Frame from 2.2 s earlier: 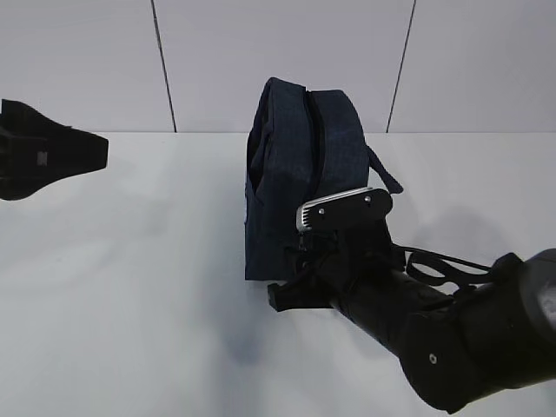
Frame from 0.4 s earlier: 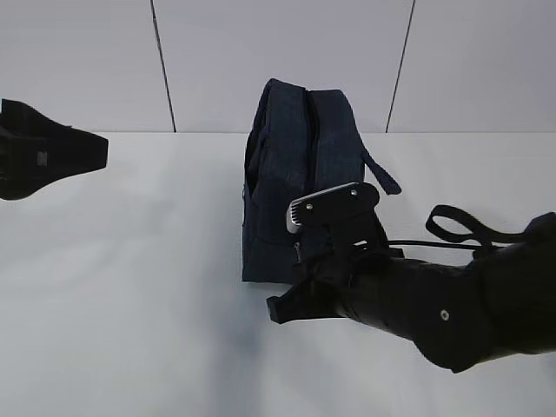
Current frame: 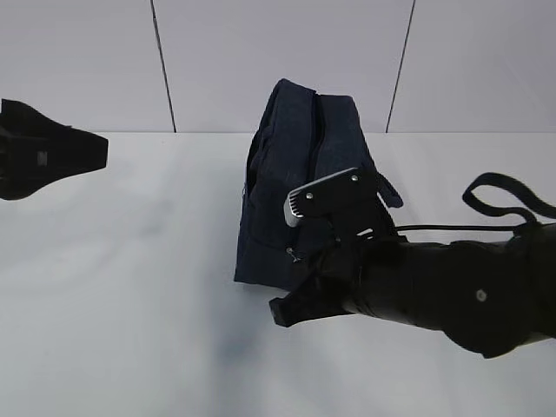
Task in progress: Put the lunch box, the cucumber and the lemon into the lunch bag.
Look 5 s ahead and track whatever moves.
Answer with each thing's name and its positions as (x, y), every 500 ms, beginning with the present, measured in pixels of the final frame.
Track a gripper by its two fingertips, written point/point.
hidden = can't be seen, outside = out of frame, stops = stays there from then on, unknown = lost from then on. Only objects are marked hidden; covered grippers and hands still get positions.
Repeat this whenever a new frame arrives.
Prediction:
dark blue lunch bag: (304, 189) (297, 199) (289, 206) (281, 213) (274, 226) (265, 240) (259, 241) (260, 240) (257, 238) (265, 223) (259, 222)
robot's left gripper: (78, 148)/(105, 153) (78, 148)/(105, 153) (78, 148)/(105, 153) (78, 148)/(105, 153) (78, 148)/(105, 153) (85, 156)/(112, 161) (90, 161)/(117, 166) (92, 159)/(119, 163) (92, 158)/(119, 162) (92, 158)/(119, 162) (104, 162)/(131, 168)
robot's right gripper: (295, 270)/(296, 270) (286, 243)/(288, 242) (259, 212)/(260, 211) (245, 196)/(246, 194) (241, 201)/(242, 200) (203, 216)/(204, 214) (182, 206)/(183, 205) (193, 195)/(195, 194) (196, 196)/(197, 195) (207, 172)/(208, 171) (180, 172)/(182, 172)

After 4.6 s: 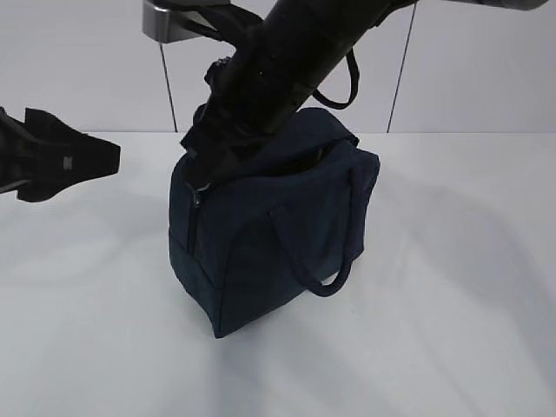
dark blue lunch bag: (268, 217) (258, 221) (260, 215) (278, 206) (281, 202) (280, 205) (280, 207) (280, 207) (276, 209) (272, 212) (268, 218)
robot's left gripper: (92, 155)/(119, 159) (112, 173)/(139, 180) (130, 178)/(156, 184) (132, 165)/(158, 171) (133, 167)/(159, 173) (140, 159)/(165, 166) (139, 181)/(164, 189) (73, 158)/(100, 166) (74, 181)/(96, 194) (86, 145)/(105, 155) (130, 151)/(141, 155)
robot's right gripper: (191, 169)/(192, 168) (179, 166)/(180, 165) (183, 151)/(184, 151) (221, 152)/(223, 152) (196, 141)/(198, 141) (196, 165)/(198, 165) (198, 171)/(200, 171) (198, 171)/(200, 171) (199, 173)/(200, 173) (191, 182)/(192, 182) (193, 197)/(195, 197)

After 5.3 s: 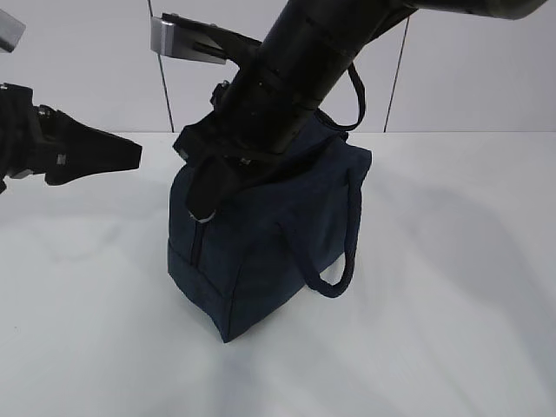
dark blue lunch bag: (263, 224) (262, 231) (262, 239) (258, 245) (255, 248) (255, 247) (255, 246) (257, 244) (258, 242) (259, 240) (259, 236)
robot's left gripper: (133, 151)/(143, 157) (130, 155)/(140, 163) (136, 167)/(145, 177) (157, 187)/(166, 205) (182, 199)/(189, 215) (191, 211)/(191, 212) (192, 210)/(192, 211) (193, 209)/(193, 210) (192, 207)/(192, 207) (197, 206)/(198, 206) (204, 210)/(204, 211)
robot's right gripper: (194, 200)/(196, 200) (201, 193)/(203, 192) (216, 216)/(218, 215) (205, 214)/(206, 214) (203, 214)/(204, 213) (202, 213)/(203, 212) (207, 190)/(208, 190) (226, 174)/(227, 173) (214, 172)/(216, 172) (219, 158)/(221, 157) (238, 135)/(240, 135)

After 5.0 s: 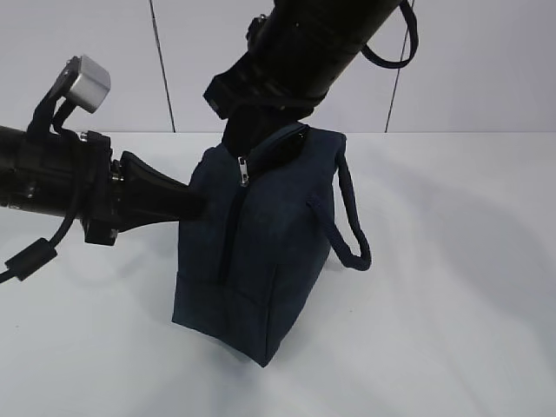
robot's right gripper: (236, 138)/(237, 137) (262, 104)/(264, 104) (283, 99)/(284, 99) (295, 94)/(297, 94) (304, 104)/(305, 104) (308, 130)/(309, 131) (305, 134)/(306, 134) (304, 145)/(304, 146) (304, 154)/(305, 154) (295, 158)/(295, 158) (298, 173)/(298, 174)

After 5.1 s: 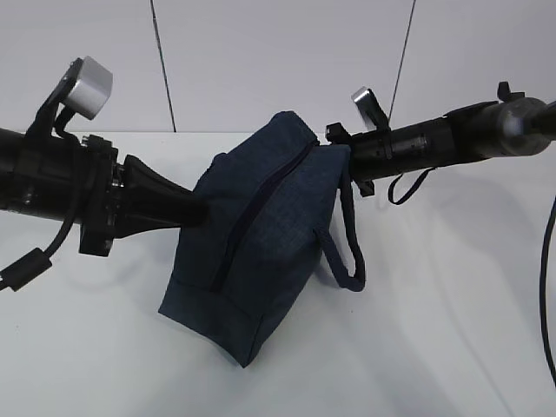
dark blue lunch bag: (256, 237) (256, 237) (250, 237) (246, 236) stops
robot's left gripper: (206, 214)/(206, 215) (206, 214)/(206, 215) (207, 202)/(209, 208) (174, 171)/(190, 196) (91, 125)/(110, 153) outside outside stops
robot's right gripper: (298, 175)/(299, 175) (298, 169)/(299, 171) (308, 144)/(320, 167) (330, 122)/(343, 143) (353, 104)/(373, 120) outside outside stops

